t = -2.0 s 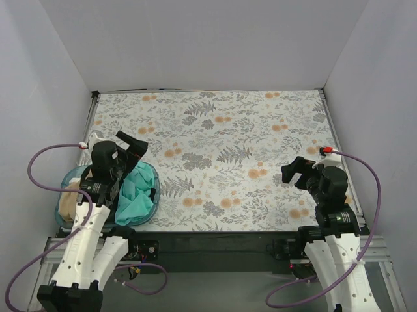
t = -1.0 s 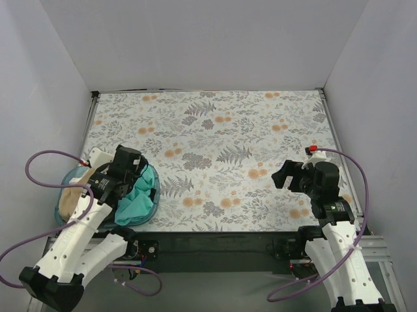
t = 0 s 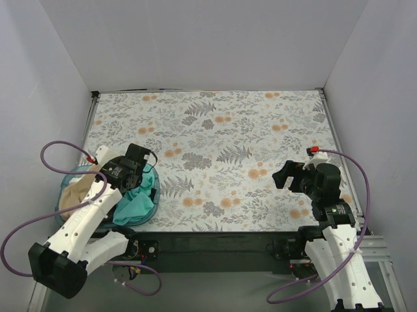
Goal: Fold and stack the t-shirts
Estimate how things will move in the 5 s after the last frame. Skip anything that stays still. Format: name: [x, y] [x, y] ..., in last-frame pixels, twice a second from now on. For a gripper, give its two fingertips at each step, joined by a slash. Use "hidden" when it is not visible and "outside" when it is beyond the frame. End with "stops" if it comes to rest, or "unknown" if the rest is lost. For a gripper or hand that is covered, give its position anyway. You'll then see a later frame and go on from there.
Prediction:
teal t-shirt: [136, 194] [136, 160] [169, 105] [230, 141] [226, 162] [224, 164] [224, 164] [224, 164] [224, 165] [223, 167] [236, 143]
robot's left gripper: [131, 169]/[131, 169] [115, 108]/[115, 108] [170, 42]/[170, 42] [216, 104]/[216, 104] [187, 167]/[187, 167] [171, 180]/[176, 160] [186, 212]/[196, 194] [193, 207]/[197, 200] [197, 200]/[197, 200] [184, 164]/[184, 164] [155, 113]/[155, 113]
robot's right gripper: [274, 174]/[294, 175] [274, 174]/[294, 175] [275, 173]/[295, 175] [277, 173]/[298, 175] [270, 177]/[289, 180] [266, 175]/[286, 177] [266, 173]/[286, 176] [267, 175]/[283, 176] [273, 174]/[275, 174] [283, 154]/[283, 154] [330, 101]/[330, 101]

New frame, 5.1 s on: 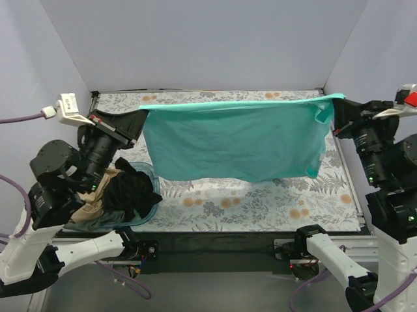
teal t-shirt: [238, 139] [244, 140] [231, 91] [228, 86] [227, 156] [229, 165] [230, 164] [235, 157] [235, 152] stops
robot's left gripper: [151, 107]/[151, 107] [166, 78]/[166, 78] [169, 30]/[169, 30] [165, 107]/[165, 107] [161, 163]/[163, 146] [169, 161]/[172, 143] [183, 159]/[188, 142] [187, 126]/[192, 111] [195, 117]/[201, 101] [195, 139]/[204, 123] [187, 157]/[196, 140]
robot's right gripper: [337, 97]/[337, 97] [330, 72]/[330, 72] [309, 22]/[309, 22] [293, 106]/[293, 106] [266, 169]/[287, 168] [268, 153]/[290, 153] [255, 139]/[274, 139] [267, 150]/[286, 154] [271, 143]/[290, 149] [266, 126]/[284, 130] [270, 127]/[289, 132]

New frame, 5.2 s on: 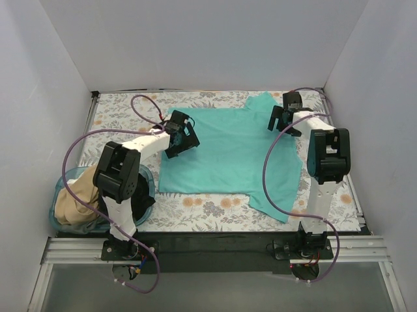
teal t-shirt: [235, 152] [235, 152] [235, 152] [235, 152] [235, 152] [234, 153] [233, 153] [233, 151] [231, 144] [231, 139] [232, 138]
robot's left gripper: [184, 157]/[194, 140] [183, 176]/[191, 157] [176, 197]/[181, 176] [173, 186]/[174, 181] [172, 186]/[172, 186] [173, 187]/[173, 187] [172, 186]/[172, 186] [173, 184]/[173, 184] [177, 167]/[177, 167] [177, 153]/[177, 153] [175, 150]/[175, 150]
robot's right gripper: [273, 128]/[292, 133] [282, 158]/[302, 167] [276, 165]/[295, 172] [274, 169]/[293, 174] [268, 188]/[285, 192] [262, 211]/[280, 214] [269, 212]/[278, 213] [270, 201]/[270, 201] [276, 171]/[276, 171] [275, 154]/[275, 154] [272, 148]/[272, 148]

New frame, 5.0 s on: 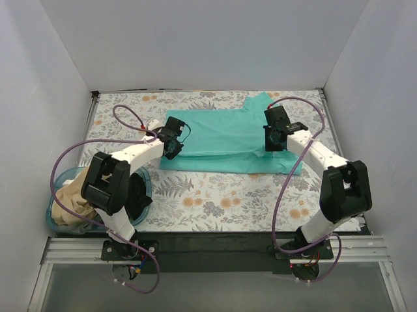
teal t-shirt: [232, 138] [231, 137] [231, 138] [232, 144] [230, 160] [229, 166] stops
robot's left gripper: [176, 150]/[176, 150] [172, 155]/[175, 137] [179, 150]/[182, 130] [184, 161]/[189, 142] [181, 189]/[188, 170] [177, 178]/[184, 157] [160, 136]/[164, 117] [160, 141]/[162, 132] [161, 138]/[161, 138] stops
robot's right gripper: [272, 149]/[272, 149] [259, 135]/[278, 134] [257, 155]/[278, 154] [262, 164]/[282, 164] [270, 187]/[291, 191] [270, 180]/[292, 184] [272, 180]/[293, 184] [271, 181]/[292, 184] [271, 181]/[292, 184] [265, 151]/[287, 154] [250, 105]/[267, 105]

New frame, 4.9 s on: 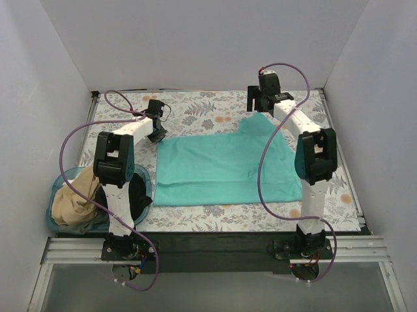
teal t-shirt: [229, 166] [229, 167] [229, 167] [229, 169] [229, 174] [229, 178] [229, 179] [228, 179] [227, 179] [227, 179] [230, 174]
robot's left gripper: [161, 139]/[161, 139] [162, 139]/[162, 139] [162, 139]/[162, 139] [160, 144]/[160, 144] [159, 149]/[159, 149] [158, 155]/[158, 155] [154, 161]/[157, 142] [170, 162]/[175, 142] [174, 169]/[181, 150] [176, 169]/[183, 150] [185, 180]/[193, 162]
robot's right gripper: [251, 107]/[269, 107] [253, 109]/[266, 109] [260, 116]/[260, 116] [271, 119]/[271, 119] [280, 141]/[280, 141] [281, 158]/[281, 158] [272, 173]/[291, 174] [254, 167]/[272, 168] [237, 198]/[253, 193] [250, 183]/[268, 184] [257, 162]/[276, 168]

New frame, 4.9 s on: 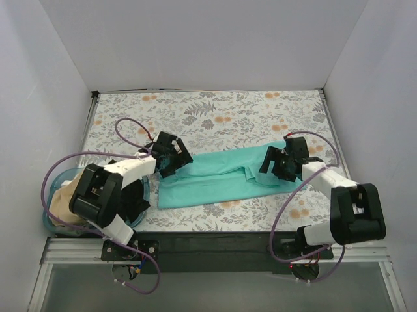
teal t-shirt: [231, 175] [227, 168] [224, 162] [223, 161] [222, 161] [222, 161] [222, 162] [223, 164] [223, 167] [222, 155] [222, 148]
robot's left gripper: [182, 175]/[190, 157] [208, 209]/[218, 190] [215, 208]/[227, 190] [210, 207]/[224, 189] [201, 217]/[215, 199] [193, 222]/[201, 212] [197, 216]/[198, 216] [202, 220]/[202, 220] [204, 221]/[204, 221] [213, 179]/[213, 179] [211, 150]/[211, 150]
robot's right gripper: [260, 170]/[279, 177] [235, 122]/[249, 124] [218, 112]/[232, 113] [230, 112]/[248, 108] [240, 179]/[258, 176] [234, 221]/[250, 216] [238, 219]/[247, 217] [244, 221]/[244, 221] [246, 221]/[246, 221] [244, 185]/[244, 185] [241, 158]/[241, 158]

